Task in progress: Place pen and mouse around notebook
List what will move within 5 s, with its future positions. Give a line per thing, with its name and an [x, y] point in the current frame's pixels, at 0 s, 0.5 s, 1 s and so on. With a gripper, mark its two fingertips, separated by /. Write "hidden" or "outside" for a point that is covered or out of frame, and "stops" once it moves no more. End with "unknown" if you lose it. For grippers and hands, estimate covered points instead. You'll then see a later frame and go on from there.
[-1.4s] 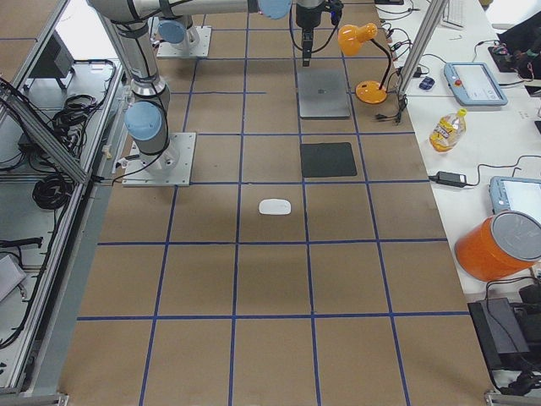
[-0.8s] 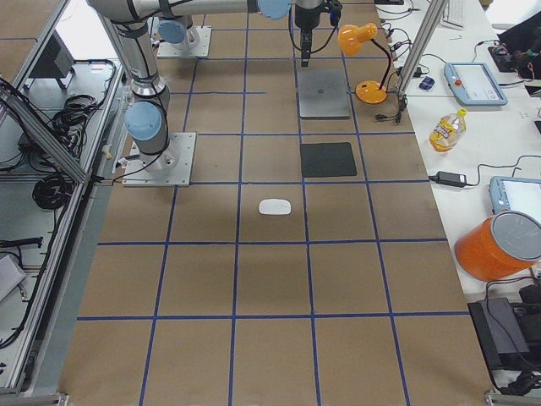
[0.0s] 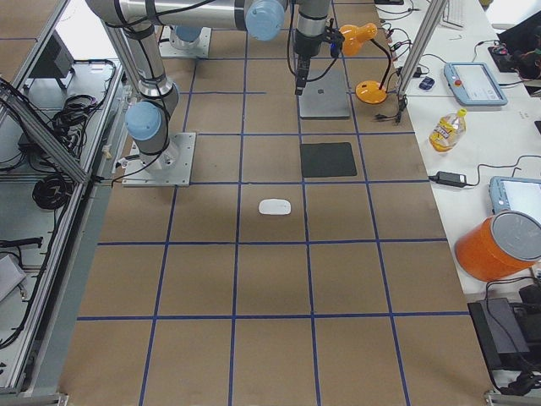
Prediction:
white computer mouse: [275, 206] [275, 206] [275, 206] [275, 206] [275, 206] [275, 206] [275, 206] [289, 192] [307, 174] [325, 156] [328, 154]
pink pen: hidden hidden hidden [271, 12] [271, 12] [271, 12] [273, 7] [274, 21] [274, 40] [274, 60] [271, 76]
left gripper: outside outside outside [278, 12]/[277, 7] [277, 12]/[276, 8] [276, 13]/[275, 9] [277, 9]/[276, 5] [278, 22]/[276, 19] [278, 40]/[275, 38] [279, 58]/[274, 56] [276, 73]/[271, 71]
right gripper: [298, 95]/[299, 88] [294, 129]/[295, 122] [290, 164]/[291, 156] [286, 192]/[287, 182] [281, 204]/[282, 192] [276, 216]/[277, 202] [275, 217]/[276, 204] [289, 203]/[290, 189] [308, 184]/[308, 171] [327, 165]/[325, 152] [331, 163]/[329, 150]

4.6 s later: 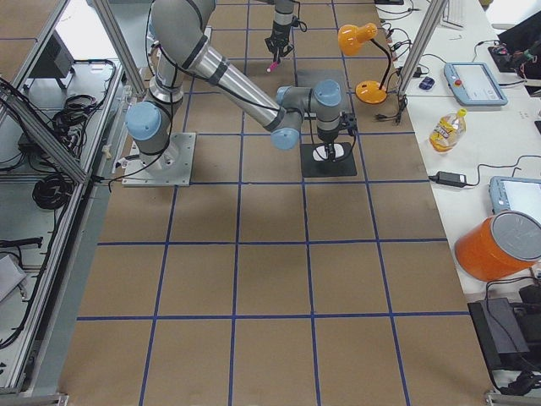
pink pen: [274, 63] [270, 79] [267, 92] stops
left gripper: [279, 62]/[274, 60] [275, 75]/[270, 74] [271, 87]/[266, 86] outside outside outside outside outside outside outside outside
right gripper: [330, 162]/[329, 149] [331, 164]/[329, 150] [330, 163]/[329, 149] [319, 135]/[319, 124] [310, 110]/[310, 102] [303, 94]/[303, 87] [296, 79]/[296, 71] [291, 67]/[291, 60] stops

